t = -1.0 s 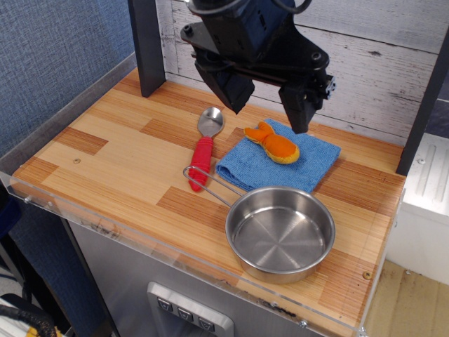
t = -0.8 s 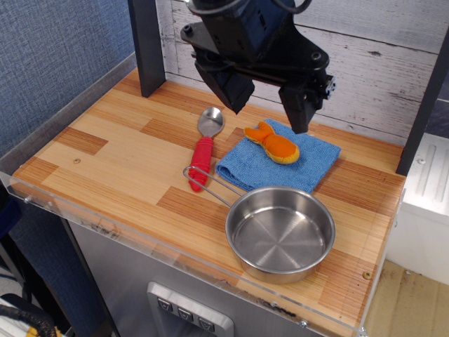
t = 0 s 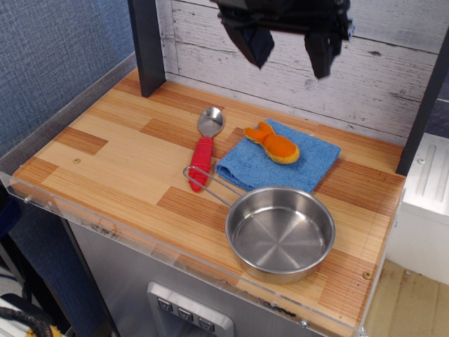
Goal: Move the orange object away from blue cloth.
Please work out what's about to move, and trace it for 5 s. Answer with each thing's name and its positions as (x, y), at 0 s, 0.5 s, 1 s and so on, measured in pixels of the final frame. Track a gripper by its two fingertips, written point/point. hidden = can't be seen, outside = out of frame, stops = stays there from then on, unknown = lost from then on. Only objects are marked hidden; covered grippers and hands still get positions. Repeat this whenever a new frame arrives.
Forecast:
orange plush fish: (274, 144) (274, 144) (274, 144) (274, 144) (275, 147) (284, 150) (288, 149) (297, 139) (326, 93) (268, 30) (140, 18)
blue cloth: (279, 159) (279, 159) (279, 159) (279, 159) (279, 159) (286, 161) (287, 161) stops
black robot gripper: (260, 67)/(322, 78) (246, 98)/(306, 92) (255, 127)/(309, 110) (268, 140)/(318, 122) (269, 154)/(317, 139) (268, 165)/(314, 153) (276, 163)/(307, 154) (284, 153)/(314, 146) (311, 106)/(344, 102) (252, 46)/(287, 38) (124, 31)/(160, 22)

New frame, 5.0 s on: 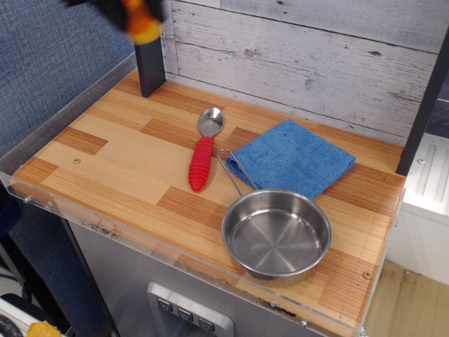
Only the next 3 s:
orange plush fish: (140, 18) (98, 66) (90, 107) (90, 119) (91, 131) (94, 126) (95, 124)
black robot gripper: (124, 31)/(160, 22) (84, 79)/(117, 71) (76, 119)/(107, 112) (78, 129)/(106, 123) (80, 140)/(106, 134) (78, 141)/(115, 131) (72, 133)/(114, 123)

